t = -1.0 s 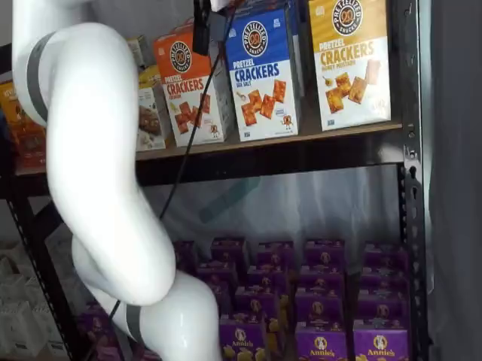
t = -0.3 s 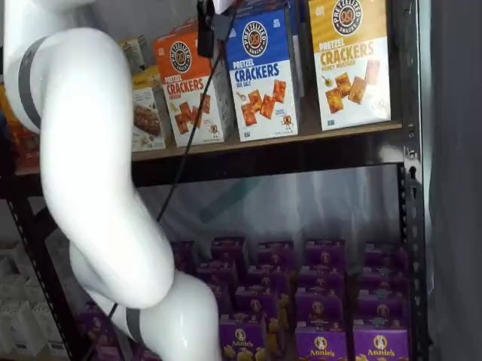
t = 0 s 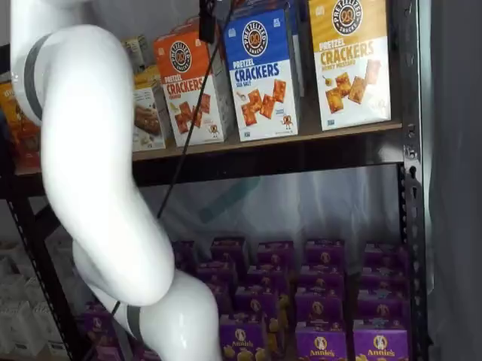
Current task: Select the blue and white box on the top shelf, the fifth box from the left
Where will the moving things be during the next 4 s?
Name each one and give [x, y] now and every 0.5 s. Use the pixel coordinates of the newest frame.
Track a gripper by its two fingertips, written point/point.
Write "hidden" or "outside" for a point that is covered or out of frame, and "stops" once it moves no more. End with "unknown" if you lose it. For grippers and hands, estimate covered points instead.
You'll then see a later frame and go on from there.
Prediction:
gripper: [206, 41]/[211, 36] [221, 29]/[225, 26] [237, 33]/[242, 30] [246, 39]/[251, 36] [248, 45]/[254, 42] [249, 48]/[254, 45] [248, 48]/[254, 45] [247, 49]/[253, 46] [241, 46]/[247, 44]

